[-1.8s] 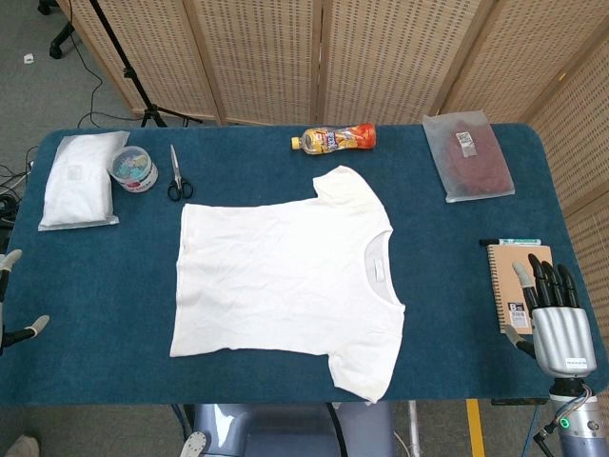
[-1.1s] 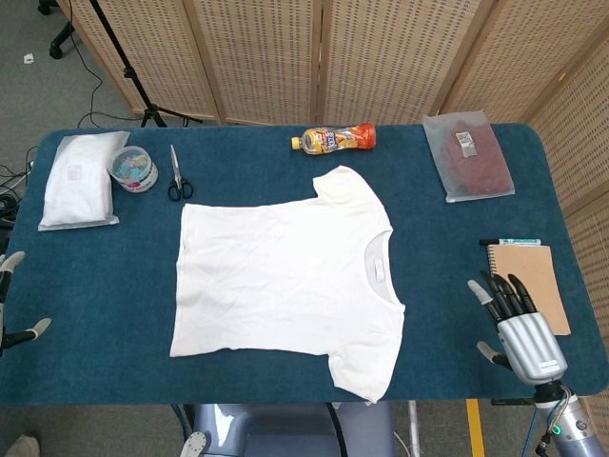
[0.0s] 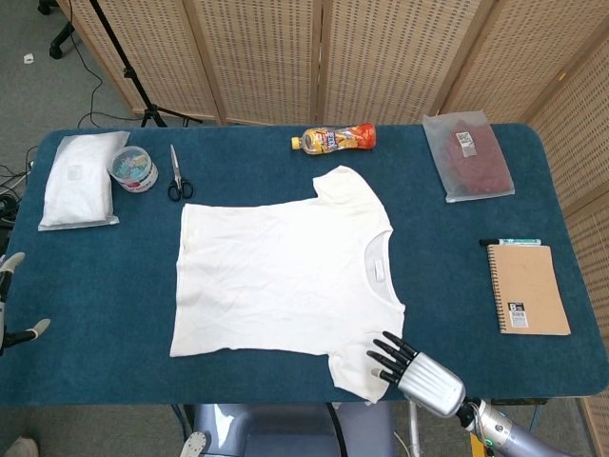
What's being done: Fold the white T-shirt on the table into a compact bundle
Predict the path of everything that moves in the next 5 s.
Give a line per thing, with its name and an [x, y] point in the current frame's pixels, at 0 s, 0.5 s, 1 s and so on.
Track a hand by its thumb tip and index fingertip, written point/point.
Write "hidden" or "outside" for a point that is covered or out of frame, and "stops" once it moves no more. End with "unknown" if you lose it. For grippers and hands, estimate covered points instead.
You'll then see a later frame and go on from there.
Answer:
white T-shirt: [297, 279] [297, 279] [297, 279] [297, 278] [297, 278] [297, 278] [298, 278] [298, 278] [296, 286] [294, 302] [294, 305]
left robot hand: [49, 321]/[23, 254] [49, 320]/[24, 254] [53, 321]/[30, 254] [91, 333]/[88, 281] [139, 348]/[151, 310] [174, 356]/[188, 328] [181, 347]/[189, 338] [178, 343]/[184, 340] [169, 351]/[177, 351] [164, 371]/[173, 372] [165, 367]/[174, 370]
right robot hand: [400, 392]/[373, 371] [379, 388]/[353, 367] [372, 385]/[353, 369] [375, 384]/[363, 375] [381, 385]/[370, 376] [387, 387]/[375, 377] [389, 387]/[377, 377] [389, 391]/[377, 383] [385, 410]/[374, 404] [383, 427]/[372, 421] [386, 418]/[375, 412]

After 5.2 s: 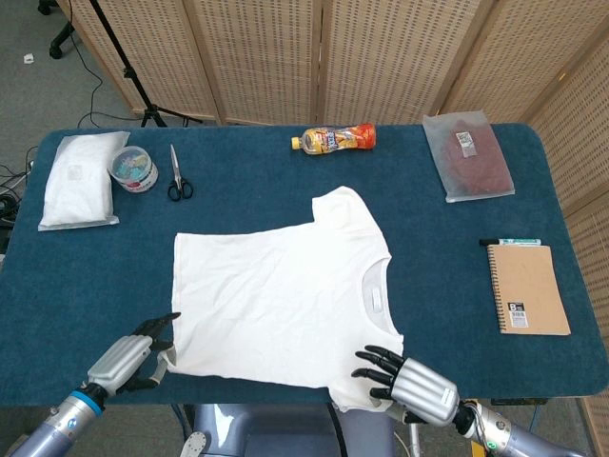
white T-shirt: [294, 304] [289, 279] [286, 264] [286, 259] stops
left robot hand: [165, 361]/[173, 364] [164, 300]/[171, 301] [165, 248]/[170, 248] [167, 244]/[170, 244] [181, 245]/[176, 208] [176, 228]/[167, 181] [162, 228]/[150, 176] [154, 228]/[141, 180] [148, 238]/[136, 190] [142, 257]/[134, 207] [137, 280]/[134, 228]
right robot hand: [387, 409]/[376, 404] [384, 302]/[377, 293] [372, 244]/[364, 236] [365, 231]/[361, 223] [364, 224]/[357, 212] [363, 205]/[358, 191] [360, 198]/[355, 176] [357, 199]/[351, 150] [369, 205]/[363, 145] [404, 241]/[400, 179] [461, 295]/[462, 232]

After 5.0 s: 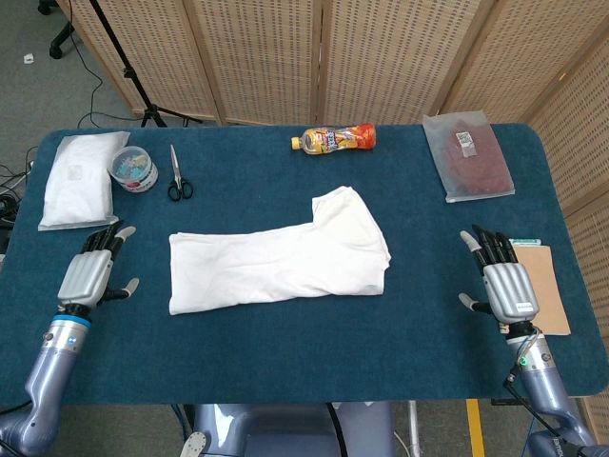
white T-shirt: [287, 257] [287, 257] [287, 257] [287, 257] [287, 257] [287, 257] [286, 256] [241, 252] [181, 251] [164, 250] [191, 248]
left robot hand: [137, 280]/[134, 228] [145, 309]/[147, 260] [151, 273]/[151, 226] [166, 252]/[168, 223] [179, 250]/[181, 227] [179, 249]/[181, 236] [170, 248]/[174, 238] [116, 244]/[120, 234] [49, 246]/[53, 234] [51, 241]/[55, 228] [133, 227]/[135, 212]
right robot hand: [461, 295]/[462, 232] [486, 317]/[498, 254] [486, 317]/[497, 254] [485, 318]/[495, 253] [485, 317]/[494, 253] [484, 318]/[494, 253] [484, 318]/[494, 253] [481, 320]/[489, 256] stops

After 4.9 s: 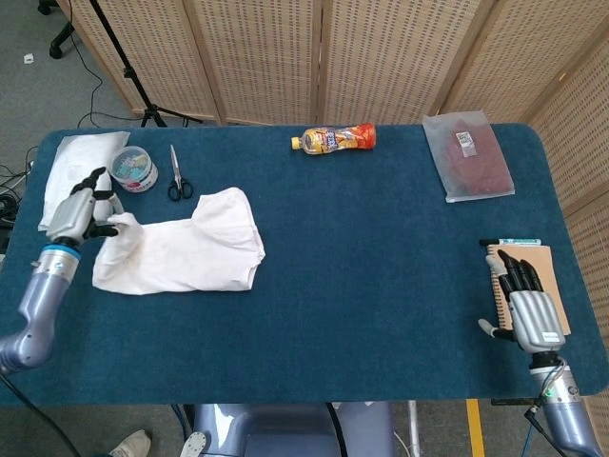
white T-shirt: [187, 248] [207, 247] stops
left robot hand: [119, 228]/[122, 212] [188, 224]/[189, 209] [210, 217]/[209, 204] [226, 217]/[224, 196] [225, 222]/[221, 169] [180, 241]/[188, 200] [167, 250]/[175, 217] [168, 250]/[174, 230] [174, 243]/[179, 232] [192, 247]/[198, 238] [226, 274]/[233, 267]

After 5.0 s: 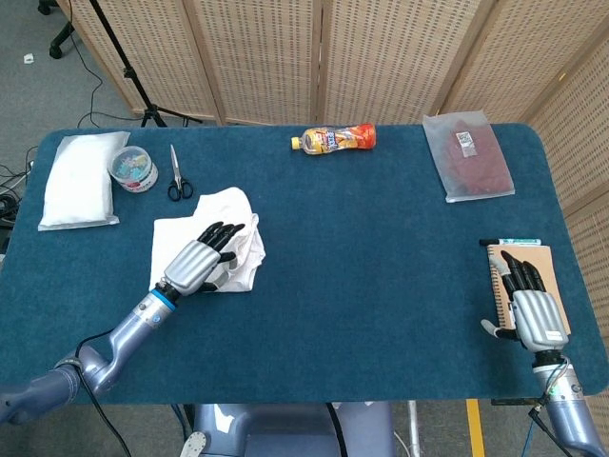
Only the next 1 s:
left robot hand: [226, 274]/[233, 267] [236, 282]/[252, 228] [235, 274]/[248, 220]

